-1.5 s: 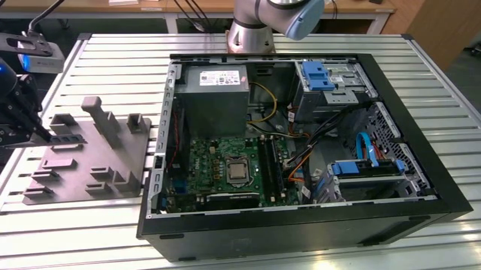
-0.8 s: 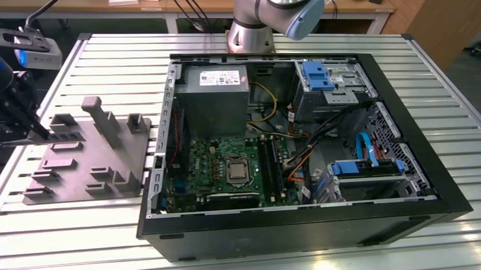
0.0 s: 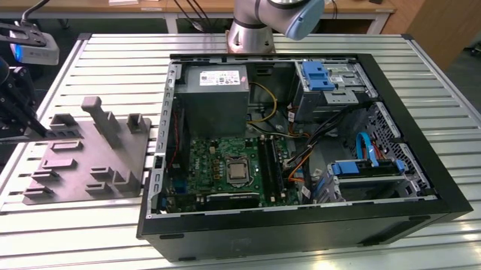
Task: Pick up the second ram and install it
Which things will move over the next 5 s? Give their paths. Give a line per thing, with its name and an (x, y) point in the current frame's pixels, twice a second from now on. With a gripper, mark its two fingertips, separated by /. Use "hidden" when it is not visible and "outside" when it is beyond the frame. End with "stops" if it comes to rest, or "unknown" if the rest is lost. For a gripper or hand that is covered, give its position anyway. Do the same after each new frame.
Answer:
RAM stick: (39, 136) (38, 134) (36, 133) (34, 131) (31, 128) (28, 123) (24, 118) (20, 114) (14, 108) (9, 102) (8, 100)
gripper: (44, 141)/(43, 143) (42, 139)/(42, 141) (41, 138)/(40, 140) (39, 136)/(38, 138) (36, 133)/(35, 135) (32, 129)/(31, 131) (27, 125)/(26, 127) (22, 120)/(21, 122) (16, 114)/(15, 116) (11, 109)/(10, 111) (9, 106)/(8, 109)

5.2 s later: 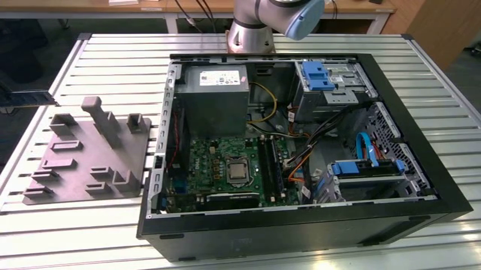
RAM stick: (8, 99) (12, 99) (16, 99) (20, 99) (29, 99) (37, 99) (46, 99) (56, 99) (66, 98) (75, 98) (84, 97)
gripper: (9, 106)/(8, 109) (10, 106)/(9, 108) (18, 106)/(17, 108) (28, 106)/(27, 108) (37, 105)/(36, 107) (46, 105)/(45, 107) (55, 104)/(54, 107) (65, 104)/(64, 106) (75, 104)/(74, 106) (84, 103)/(83, 105) (92, 103)/(92, 105)

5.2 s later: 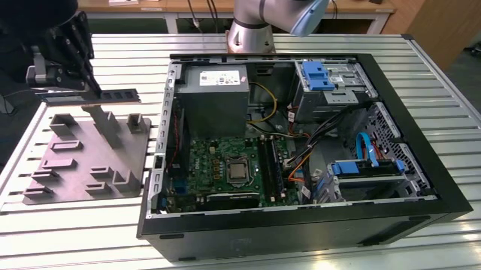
RAM stick: (88, 97) (97, 97) (106, 97) (115, 96) (124, 96) (134, 96) (143, 95) (152, 95) (160, 94) (170, 94) (179, 94)
gripper: (96, 103)/(95, 105) (105, 102)/(104, 104) (113, 102)/(112, 104) (122, 102)/(122, 104) (132, 101)/(131, 103) (141, 101)/(141, 103) (150, 100)/(150, 102) (158, 100)/(158, 102) (166, 100)/(166, 102) (174, 99)/(174, 101) (182, 99)/(182, 101)

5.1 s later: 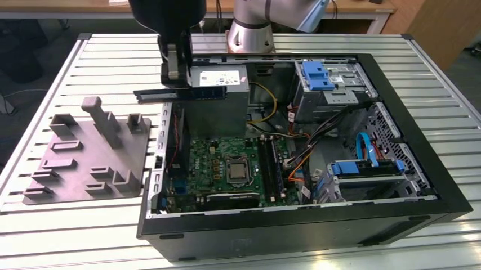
RAM stick: (180, 94) (189, 94) (197, 94) (205, 93) (214, 94) (222, 94) (231, 95) (235, 99) (239, 102) (245, 105) (250, 107)
gripper: (184, 99)/(184, 101) (192, 98)/(192, 100) (200, 98)/(200, 100) (208, 98)/(208, 100) (216, 97)/(217, 99) (226, 97)/(227, 99) (234, 98)/(234, 100) (238, 102)/(238, 104) (243, 105)/(243, 107) (249, 108)/(249, 110) (253, 110)/(253, 112)

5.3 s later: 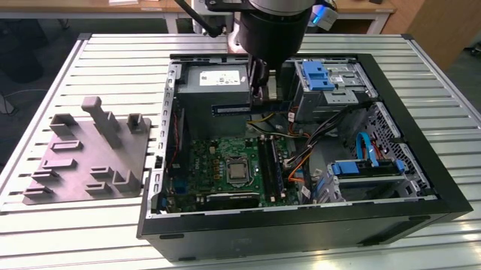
RAM stick: (252, 108) (254, 110) (257, 112) (259, 114) (261, 115) (263, 116) (263, 117) (264, 119) (265, 121) stops
gripper: (255, 111)/(256, 113) (258, 112)/(258, 114) (260, 114)/(261, 116) (263, 115)/(263, 117) (265, 117)/(265, 118) (266, 118)/(267, 120) (267, 120)/(267, 121) (268, 121)/(268, 123) (268, 123)/(269, 124) stops

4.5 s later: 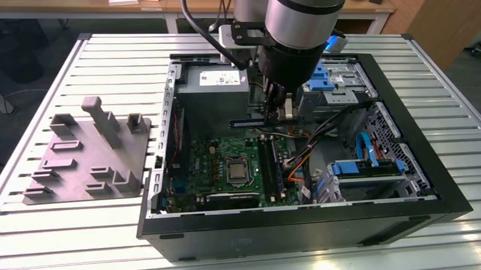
RAM stick: (265, 122) (265, 124) (265, 127) (264, 131) (263, 135) (262, 139) (261, 143) (260, 143) (259, 143) (256, 144) (254, 145)
gripper: (269, 124)/(269, 126) (269, 126)/(270, 127) (269, 128)/(270, 130) (269, 130)/(270, 132) (266, 138)/(267, 139) (266, 144)/(266, 146) (266, 145)/(267, 147) (267, 145)/(267, 147) (267, 145)/(267, 147) (264, 146)/(264, 148) (261, 148)/(261, 150)

